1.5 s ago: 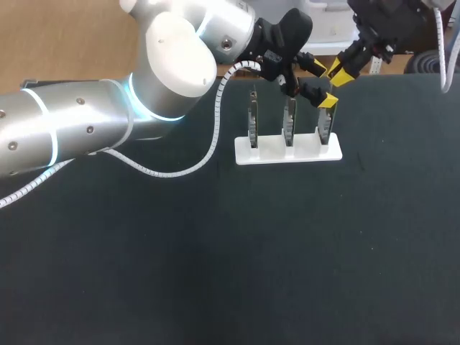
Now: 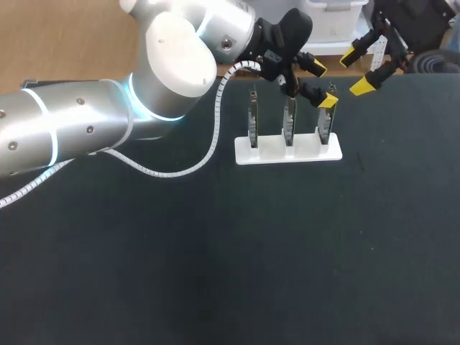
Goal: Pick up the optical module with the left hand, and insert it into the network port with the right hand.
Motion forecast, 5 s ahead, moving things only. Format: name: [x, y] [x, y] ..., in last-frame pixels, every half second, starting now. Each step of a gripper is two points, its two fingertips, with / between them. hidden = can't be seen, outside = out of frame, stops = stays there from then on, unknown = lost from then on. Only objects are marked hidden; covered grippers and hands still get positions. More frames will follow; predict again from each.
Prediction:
robot's right gripper: [353, 90]/[343, 64] [355, 89]/[349, 67] [351, 77]/[350, 76] [341, 78]/[341, 78] [333, 79]/[333, 79] [331, 83]/[331, 83] [331, 83]/[331, 83] [331, 82]/[331, 82] [331, 82]/[331, 82] [330, 84]/[330, 84] [329, 86]/[329, 86]

